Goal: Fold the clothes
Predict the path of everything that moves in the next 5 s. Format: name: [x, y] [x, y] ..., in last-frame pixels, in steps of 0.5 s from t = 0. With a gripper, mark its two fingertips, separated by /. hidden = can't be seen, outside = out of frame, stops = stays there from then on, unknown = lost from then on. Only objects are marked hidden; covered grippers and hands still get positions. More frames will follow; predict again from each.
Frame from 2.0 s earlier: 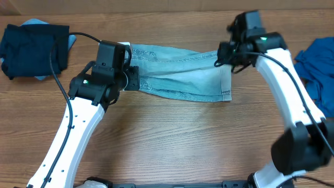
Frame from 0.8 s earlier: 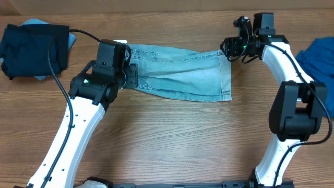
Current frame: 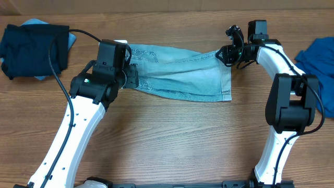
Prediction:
robot's left gripper: [118, 72]/[135, 72] [118, 74]/[135, 73] [118, 74]/[136, 73] [113, 73]/[132, 73] [118, 82]/[134, 81] [105, 82]/[119, 78] [107, 81]/[122, 77] [107, 81]/[122, 77] [106, 81]/[121, 77] [108, 83]/[123, 79] [114, 87]/[128, 83]
robot's right gripper: [216, 55]/[222, 54] [224, 54]/[224, 54] [229, 49]/[231, 50] [227, 61]/[237, 66] [216, 69]/[231, 75] [221, 73]/[236, 82] [221, 80]/[232, 89] [224, 87]/[227, 90] [228, 90]/[232, 93] [225, 84]/[238, 92] [221, 86]/[232, 93]

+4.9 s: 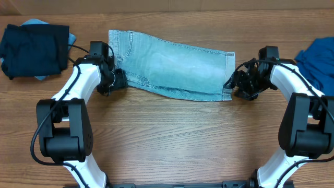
light blue denim shorts: [170, 67] [170, 68] [171, 69] [174, 71] [175, 71] [175, 72] [177, 73] stops
robot's left gripper: [114, 87]/[128, 84] [115, 90]/[128, 86] [113, 91]/[127, 88] [116, 92]/[126, 89] [105, 56]/[121, 54] [120, 72]/[124, 71] [120, 77]/[124, 76] [118, 87]/[121, 86] [102, 73]/[121, 69] [107, 76]/[122, 68] [119, 78]/[123, 75]
robot's right gripper: [223, 86]/[233, 94] [223, 91]/[226, 93] [226, 96]/[227, 97] [233, 100]/[233, 100] [233, 100]/[234, 100] [234, 101]/[234, 101] [242, 99]/[244, 101] [239, 90]/[248, 96] [225, 70]/[234, 76] stops

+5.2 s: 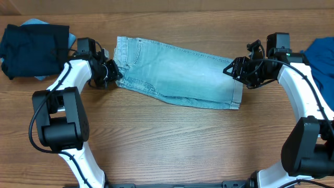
light blue denim shorts: [177, 74] [174, 83] [170, 83] [170, 83] [169, 83] [169, 83] [169, 83] [171, 83] [180, 83] [188, 84] [189, 85]
robot's left gripper: [121, 78]/[122, 77] [116, 93]/[117, 93] [106, 82]/[115, 78] [103, 83]/[112, 79] [95, 76]/[108, 72] stops
robot's right gripper: [223, 72]/[232, 77] [224, 76]/[234, 81] [226, 74]/[238, 80] [228, 75]/[245, 87] [233, 97]/[244, 114] [227, 97]/[235, 111] [226, 96]/[230, 105] [229, 100]/[230, 100] [249, 88]/[249, 89] [253, 99]/[255, 101] [254, 96]/[265, 116]

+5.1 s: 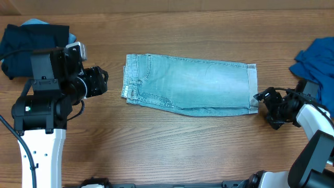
robot's left gripper: [95, 78]/[108, 74] [96, 79]/[108, 76] [73, 94]/[92, 89] [73, 92]/[93, 87] stops
robot's right gripper: [254, 96]/[265, 116] [248, 92]/[257, 111] [246, 91]/[254, 109] [248, 97]/[251, 103] [246, 96]/[249, 101] [247, 95]/[249, 100] [247, 94]/[249, 98] [246, 93]/[248, 96] [245, 93]/[247, 96] [239, 90]/[241, 92] [244, 97]/[250, 103]

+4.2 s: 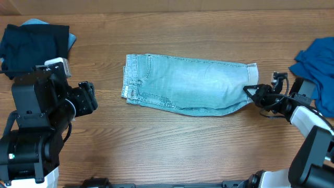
robot's right gripper: [243, 88]/[245, 90] [242, 96]/[244, 98] [242, 96]/[253, 110] [249, 94]/[260, 111] [243, 88]/[251, 100] [242, 95]/[246, 101] [250, 90]/[253, 93] [247, 84]/[254, 92] [253, 98]/[263, 113] [249, 92]/[255, 105] [244, 94]/[249, 105]

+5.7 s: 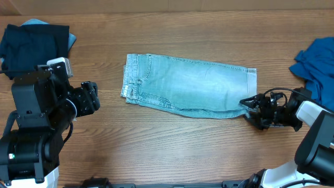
light blue denim shorts: [189, 86] [189, 86] [189, 86] [189, 86] [189, 86] [189, 87] [189, 87] [194, 86] [207, 81] [219, 76] [224, 73]
robot's left gripper: [75, 90]/[97, 85] [75, 90]/[97, 85] [76, 90]/[98, 85] [77, 90]/[98, 85] [78, 88]/[99, 84] [79, 87]/[100, 82] [80, 87]/[101, 82] [80, 87]/[101, 82] [80, 87]/[101, 82] [75, 88]/[106, 81] [75, 88]/[107, 81]
robot's right gripper: [239, 104]/[244, 118] [240, 100]/[243, 117] [240, 101]/[242, 110] [241, 97]/[243, 109] [247, 89]/[252, 100] [240, 89]/[249, 97] [247, 98]/[247, 99] [249, 95]/[249, 96] [260, 72]/[260, 72] [276, 51]/[276, 51] [260, 43]/[261, 43]

